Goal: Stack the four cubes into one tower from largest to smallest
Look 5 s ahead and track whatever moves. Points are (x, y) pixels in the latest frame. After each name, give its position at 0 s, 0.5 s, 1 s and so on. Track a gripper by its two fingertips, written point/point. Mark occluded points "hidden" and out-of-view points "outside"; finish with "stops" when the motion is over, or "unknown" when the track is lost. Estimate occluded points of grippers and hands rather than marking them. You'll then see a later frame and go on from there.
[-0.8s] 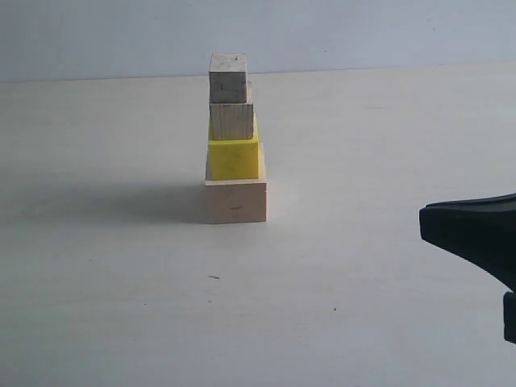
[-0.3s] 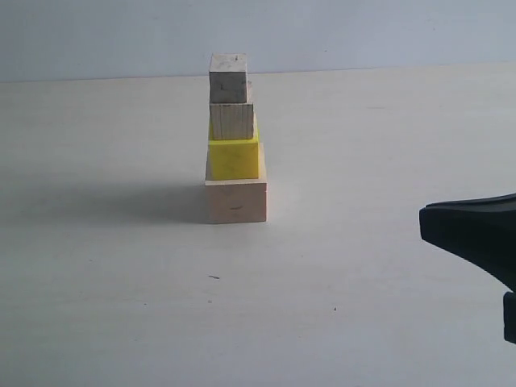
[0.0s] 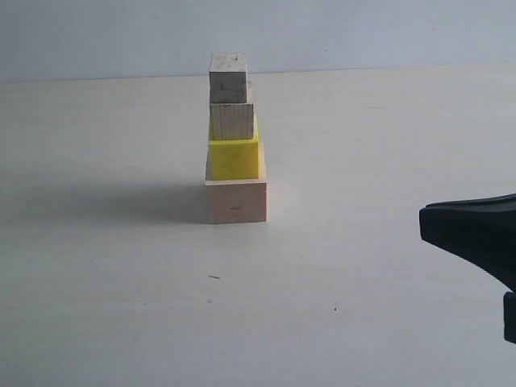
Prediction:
robot's right gripper: (421, 225)/(421, 225) (421, 225)/(421, 225) (421, 225)/(421, 225) (421, 226)/(421, 226) (421, 226)/(421, 226) (421, 226)/(421, 226) (421, 226)/(421, 226) (421, 226)/(421, 226) (421, 226)/(421, 226) (421, 226)/(421, 226) outside

